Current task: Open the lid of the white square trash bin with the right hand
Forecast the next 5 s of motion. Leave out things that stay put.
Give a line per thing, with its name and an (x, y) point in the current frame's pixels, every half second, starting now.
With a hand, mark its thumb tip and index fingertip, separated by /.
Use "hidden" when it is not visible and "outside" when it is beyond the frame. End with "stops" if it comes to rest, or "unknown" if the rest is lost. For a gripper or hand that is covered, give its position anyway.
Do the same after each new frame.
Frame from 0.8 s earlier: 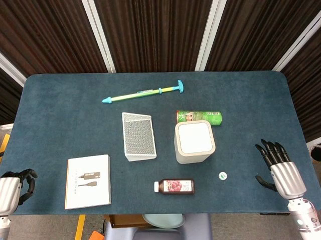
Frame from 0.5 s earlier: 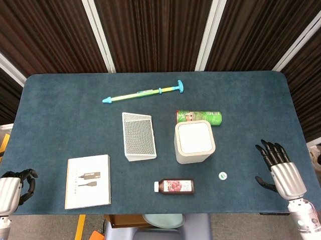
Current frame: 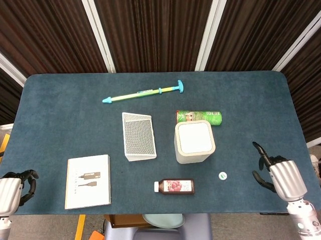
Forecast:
white square trash bin lid: (195, 137) (195, 137) (194, 137) (194, 137) (194, 127) (194, 121) stops
right robot hand: (253, 172)/(253, 143) (227, 162)/(216, 140) (213, 160)/(200, 141) (208, 160)/(196, 142) (223, 155)/(213, 132) (242, 170)/(235, 137) (241, 183)/(232, 157) (234, 187)/(223, 167) (228, 184)/(220, 170) (226, 183)/(219, 170) (225, 181)/(220, 170)

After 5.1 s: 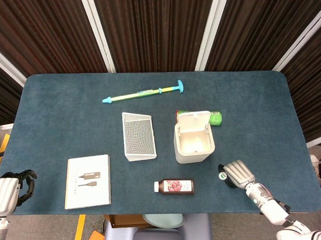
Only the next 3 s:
white and green bottle cap: (223, 176) (224, 176) (226, 172) (220, 159) (199, 149) (194, 149) (196, 152)
right robot hand: (225, 181)/(220, 170) (227, 181)/(222, 171) (228, 176)/(225, 166) (224, 164)/(220, 151) (210, 151)/(204, 129) (222, 158)/(217, 132) (250, 172)/(248, 141)

